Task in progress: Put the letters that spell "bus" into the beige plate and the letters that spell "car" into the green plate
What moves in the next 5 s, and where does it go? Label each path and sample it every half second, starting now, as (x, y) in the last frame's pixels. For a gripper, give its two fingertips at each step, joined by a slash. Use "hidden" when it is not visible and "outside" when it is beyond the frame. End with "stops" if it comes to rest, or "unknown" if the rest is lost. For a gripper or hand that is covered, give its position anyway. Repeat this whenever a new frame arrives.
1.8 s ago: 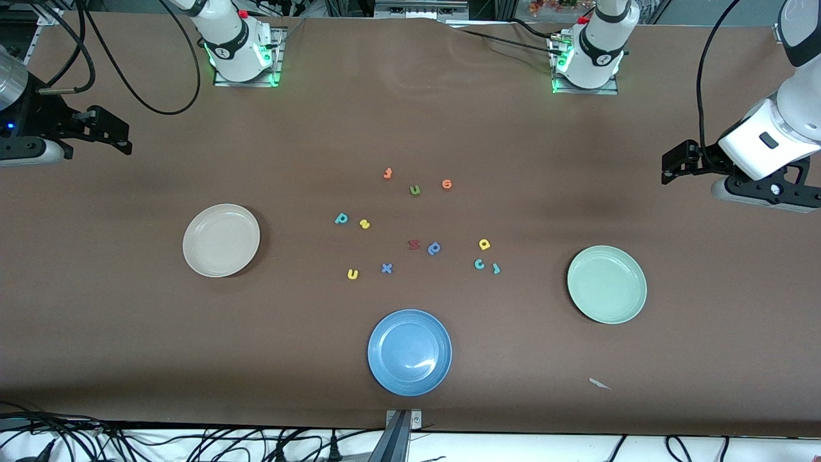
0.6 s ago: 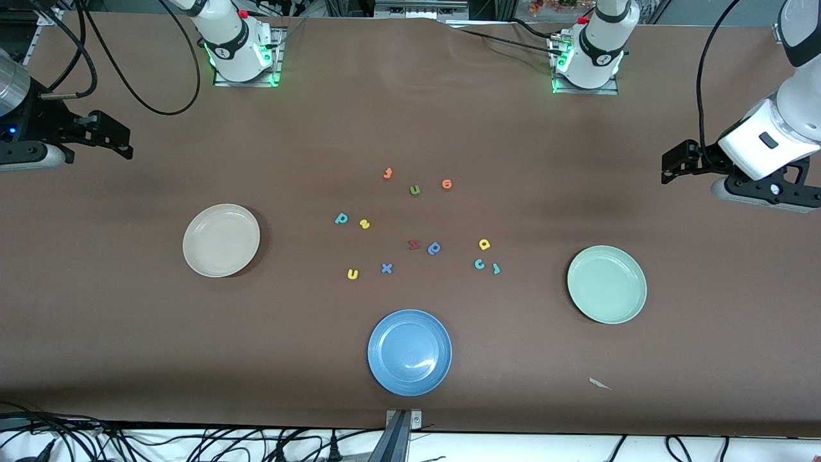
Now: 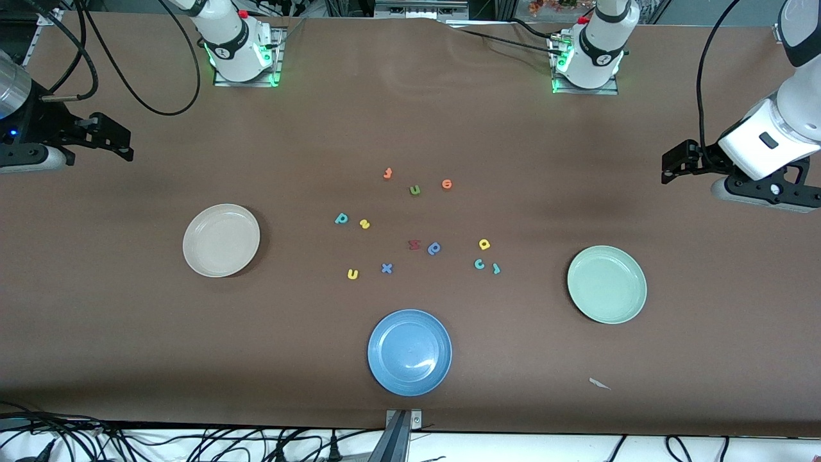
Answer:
robot's left gripper: (665, 179)/(716, 187) (665, 179)/(716, 187) (664, 179)/(715, 188) (664, 180)/(714, 188) (665, 180)/(715, 189) (666, 180)/(717, 188) (666, 180)/(717, 188) (666, 180)/(717, 188) (646, 180)/(695, 191) (573, 216)/(615, 230) (508, 253)/(545, 261)
robot's right gripper: (77, 161)/(130, 157) (77, 161)/(130, 157) (78, 162)/(131, 158) (78, 162)/(131, 158) (80, 162)/(132, 158) (80, 162)/(132, 158) (80, 163)/(133, 159) (80, 163)/(133, 159) (84, 166)/(135, 162) (93, 174)/(144, 169) (149, 176)/(196, 168)

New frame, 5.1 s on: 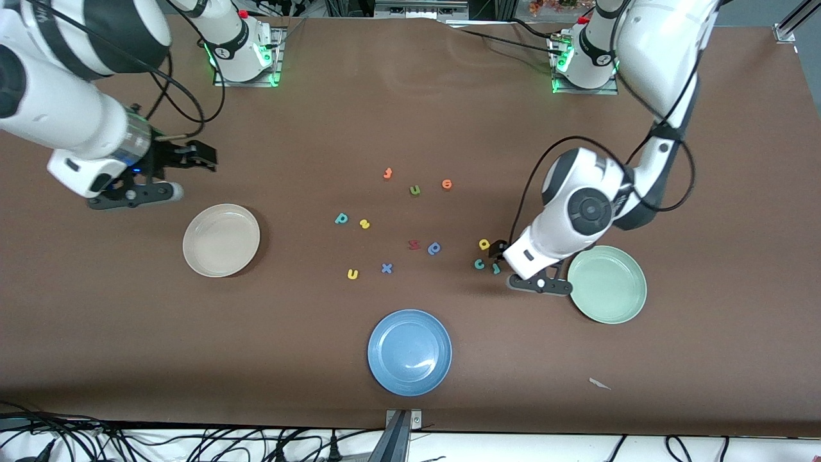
teal letter r: (495, 268) hidden hidden hidden hidden hidden (599, 286) stops
robot's left gripper: (498, 258)/(534, 263) (490, 264)/(511, 265) (486, 267)/(508, 268) (494, 269)/(500, 269) (539, 279)/(545, 279) (596, 282)/(607, 284) (536, 271)/(570, 278) (477, 258)/(507, 267) (468, 259)/(489, 265) (475, 262)/(484, 265) (516, 274)/(526, 276)
robot's right gripper: (165, 174)/(211, 168) (258, 173)/(297, 178) (300, 179)/(332, 189) (317, 182)/(346, 194) (327, 192)/(356, 204) (324, 199)/(353, 210) (327, 207)/(356, 218) (324, 213)/(352, 224) (326, 214)/(353, 224) (326, 216)/(348, 224) (330, 218)/(345, 223)

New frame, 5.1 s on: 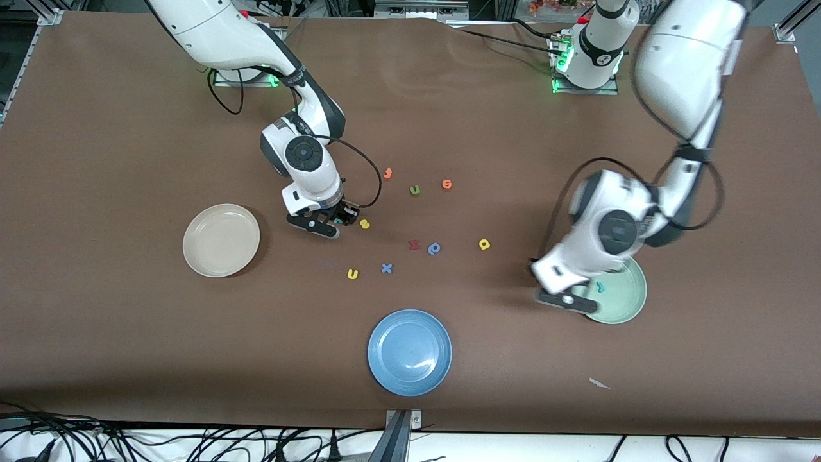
teal letter b: (340, 219) (340, 219) (340, 219) (336, 221) hidden hidden hidden hidden (228, 230) stops
robot's left gripper: (543, 278)/(554, 281) (585, 277)/(599, 281) (552, 264)/(587, 273) (483, 239)/(517, 243) (471, 236)/(490, 237) (472, 238)/(490, 239) (474, 243)/(491, 244) (475, 242)/(489, 243) (487, 244)/(497, 244) (553, 256)/(564, 258) (586, 260)/(605, 263)
robot's right gripper: (331, 218)/(345, 223) (335, 219)/(344, 223) (335, 220)/(343, 222) (326, 220)/(335, 222) (257, 223)/(268, 223) (211, 231)/(222, 229) (221, 223)/(249, 217) (273, 212)/(307, 212) (324, 209)/(357, 210) (336, 219)/(368, 220) (347, 222)/(377, 222)

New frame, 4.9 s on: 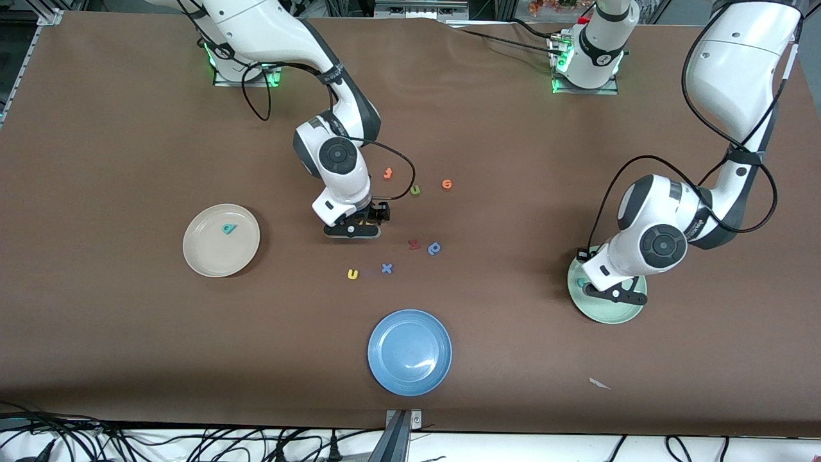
robot's left gripper: (587, 260)/(602, 263) (578, 252)/(615, 260) (612, 200)/(659, 205) (658, 162)/(711, 166) (644, 162)/(695, 166) (664, 161)/(715, 164) (664, 158)/(716, 161) (666, 157)/(718, 160) stops
robot's right gripper: (346, 222)/(377, 223) (349, 223)/(374, 223) (354, 224)/(371, 225) (356, 225)/(370, 226) (359, 227)/(369, 227) (355, 228)/(365, 228) (294, 239)/(304, 237) (221, 245)/(231, 241) (227, 245)/(258, 233) (272, 247)/(307, 242) (313, 256)/(347, 260)

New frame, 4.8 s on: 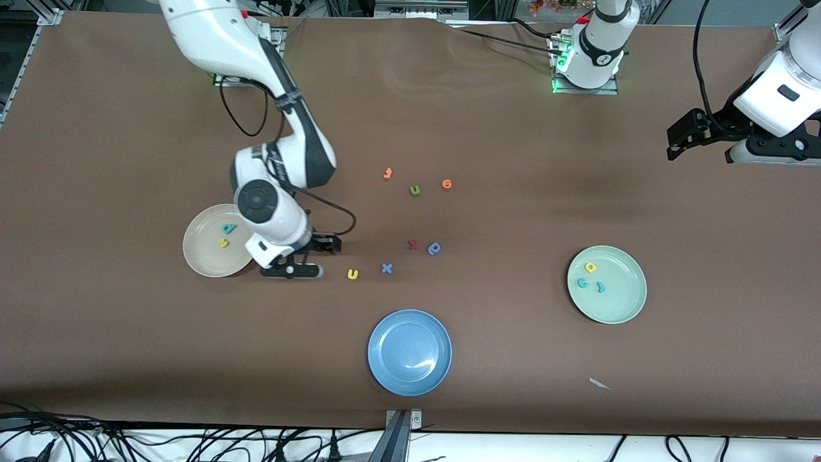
yellow letter u: (353, 273) (353, 273) (353, 273) (353, 273) (353, 273) hidden hidden hidden (233, 239) hidden (233, 239)
robot's right gripper: (296, 251)/(331, 252) (326, 261)/(359, 267) (336, 266)/(365, 272) (339, 269)/(361, 274) (343, 273)/(356, 275) (341, 269)/(350, 270) (277, 256)/(286, 254) (219, 241)/(228, 237) (215, 242)/(244, 232) (237, 234)/(271, 229) (179, 209)/(219, 207)

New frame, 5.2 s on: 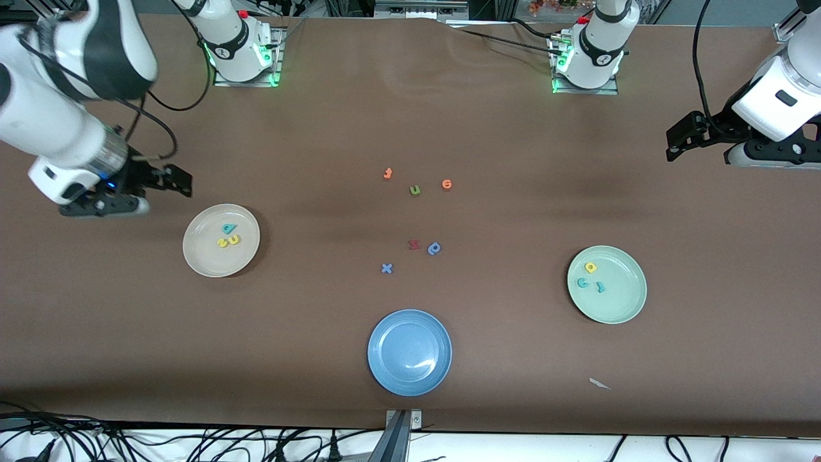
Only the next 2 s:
robot's right gripper: (145, 195)/(187, 193) (101, 154)/(150, 152) (81, 140)/(133, 138) stops

